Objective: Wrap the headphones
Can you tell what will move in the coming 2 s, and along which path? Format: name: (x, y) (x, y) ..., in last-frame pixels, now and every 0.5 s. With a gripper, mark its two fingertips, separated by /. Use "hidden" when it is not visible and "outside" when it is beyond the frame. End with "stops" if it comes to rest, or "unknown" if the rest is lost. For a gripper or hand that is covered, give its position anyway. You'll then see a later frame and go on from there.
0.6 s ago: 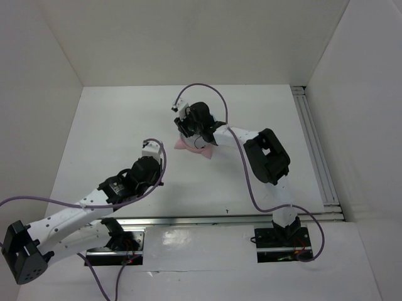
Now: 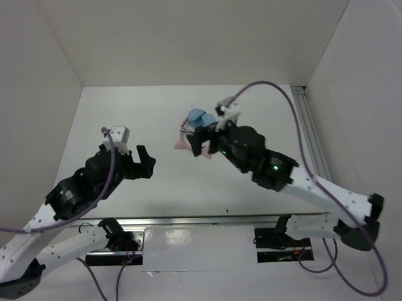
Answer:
robot's left gripper: (131, 157)/(154, 159) (104, 173)/(123, 176) (102, 176)/(120, 179) stops
robot's right gripper: (188, 134)/(211, 124) (247, 164)/(267, 160) (253, 168)/(271, 164) stops

